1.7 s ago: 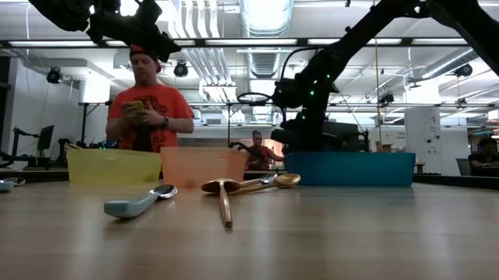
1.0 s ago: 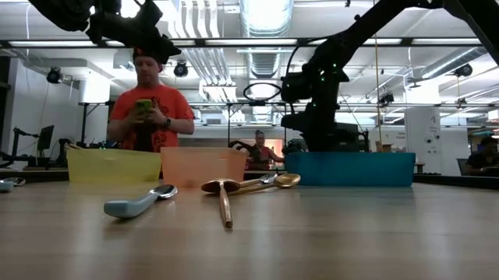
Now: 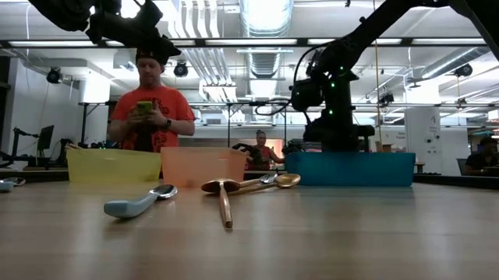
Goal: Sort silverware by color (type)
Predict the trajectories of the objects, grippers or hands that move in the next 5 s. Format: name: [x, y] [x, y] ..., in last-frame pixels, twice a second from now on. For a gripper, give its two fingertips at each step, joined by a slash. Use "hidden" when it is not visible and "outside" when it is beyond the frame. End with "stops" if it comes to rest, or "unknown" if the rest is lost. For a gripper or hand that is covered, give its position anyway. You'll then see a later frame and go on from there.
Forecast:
robot's left gripper: [176, 50]/[179, 52] [176, 50]/[179, 52] [176, 50]/[179, 52] [176, 50]/[179, 52] [175, 69]/[177, 69] [169, 100]/[172, 98] [136, 116]/[142, 112] [59, 127]/[67, 124] [47, 153]/[57, 152] [29, 166]/[41, 167] [10, 164]/[22, 167]
robot's right gripper: [344, 170]/[344, 170] [330, 178]/[330, 178] [334, 181]/[335, 181] [312, 168]/[313, 168] [277, 130]/[277, 130] [255, 104]/[255, 105] [253, 84]/[253, 84] [262, 65]/[262, 65] stops

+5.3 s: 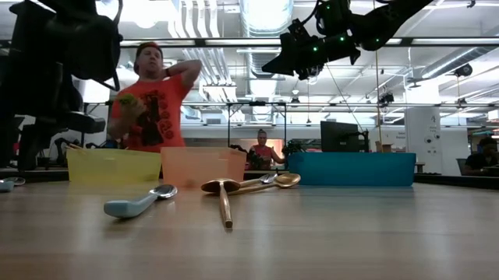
grey-handled spoon: [9, 184] [9, 184] [9, 184] [9, 185] [8, 185] [8, 185] [17, 184] [66, 154] [154, 111] [192, 111] [218, 133]
robot's left gripper: [7, 166]/[20, 168] [2, 169]/[15, 172] outside/[16, 181] outside/[27, 187] outside/[12, 182] outside/[7, 190] [4, 187]/[5, 187] [62, 152]/[63, 152] [155, 110]/[155, 110] [194, 108]/[195, 107] [219, 129]/[220, 129]
robot's right gripper: [262, 70]/[262, 70] [263, 71]/[263, 71] [263, 72]/[263, 72] [263, 72]/[263, 72] [263, 72]/[263, 72] [263, 73]/[263, 73] [263, 74]/[264, 74] [276, 84]/[276, 84] [287, 103]/[287, 103] [298, 111]/[298, 111] [299, 107]/[299, 107]

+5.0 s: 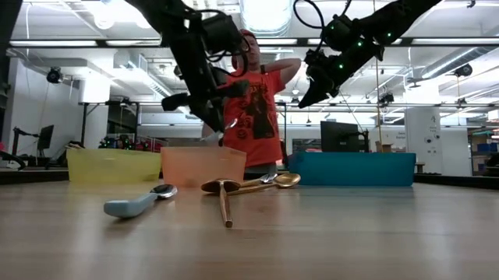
grey-handled spoon: [218, 133] [216, 143] [213, 151] [212, 153] [212, 154] [210, 158] [208, 162] [206, 167] [204, 171] [202, 176] [201, 177]
robot's left gripper: [219, 129]/[220, 129] [218, 143]/[220, 143] [213, 147]/[215, 146] [212, 148]/[214, 148] [213, 148]/[215, 148] [212, 149]/[214, 149] [212, 155]/[214, 154] [211, 157]/[213, 157] [211, 157]/[213, 157] [208, 157]/[217, 156] [216, 129]/[221, 131]

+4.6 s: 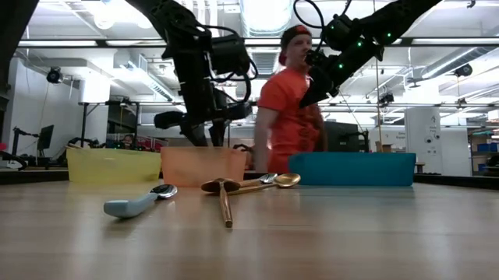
robot's left gripper: [209, 154]/[218, 154] [216, 127]/[220, 129] [206, 121]/[209, 123] [209, 76]/[211, 77] [197, 67]/[199, 68] [204, 65]/[206, 66] [212, 69]/[214, 70] [212, 68]/[214, 69] [212, 69]/[214, 69] [211, 72]/[213, 73] [211, 73]/[213, 73]
robot's right gripper: [298, 107]/[299, 107] [298, 107]/[298, 107] [295, 102]/[295, 102] [289, 99]/[289, 99] [276, 91]/[276, 91] [269, 82]/[269, 82] [279, 87]/[280, 88] [303, 111]/[304, 111] [299, 149]/[299, 149] [297, 152]/[298, 152] [300, 163]/[300, 163]

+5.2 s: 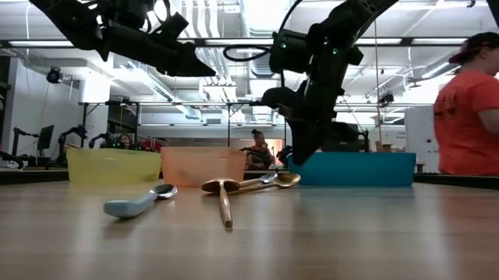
gold spoon: [267, 186] [267, 186] [267, 186] [266, 186] [265, 186] [265, 186] [265, 186] [265, 186] [262, 186] [255, 186] [254, 178]
robot's right gripper: [297, 163]/[298, 164] [295, 165]/[305, 168] [293, 166]/[305, 169] [290, 172]/[302, 175] [284, 172]/[296, 176] [283, 175]/[294, 180] [286, 178]/[295, 181] [284, 179]/[293, 183] [285, 187]/[294, 190] [287, 196]/[288, 196] [279, 176]/[279, 176]

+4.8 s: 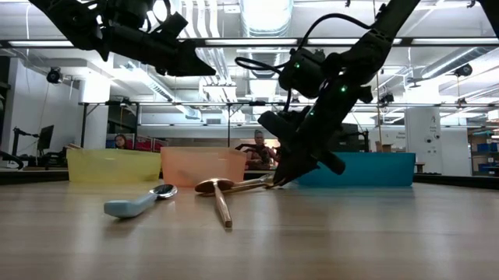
gold spoon: [251, 187] [258, 166] [265, 145] [255, 112] [242, 93] [228, 83] [213, 72] [212, 72] [213, 76] [204, 83] [192, 91]
robot's left gripper: [211, 72]/[213, 72] [211, 70]/[214, 70] [212, 69]/[214, 68] [212, 69]/[215, 68] [215, 68]/[217, 67] [213, 71]/[218, 68] [211, 74]/[217, 72] [211, 80]/[214, 79] [217, 87]/[217, 87] [215, 86]/[215, 86] [196, 101]/[196, 101]
robot's right gripper: [281, 189]/[282, 189] [276, 153]/[276, 153] [278, 120]/[278, 121] [269, 92]/[269, 92] [256, 53]/[256, 53] [240, 52]/[240, 52] [230, 45]/[230, 45] [229, 44]/[229, 44] [230, 49]/[231, 49] [231, 52]/[238, 54] [246, 58]/[254, 58]

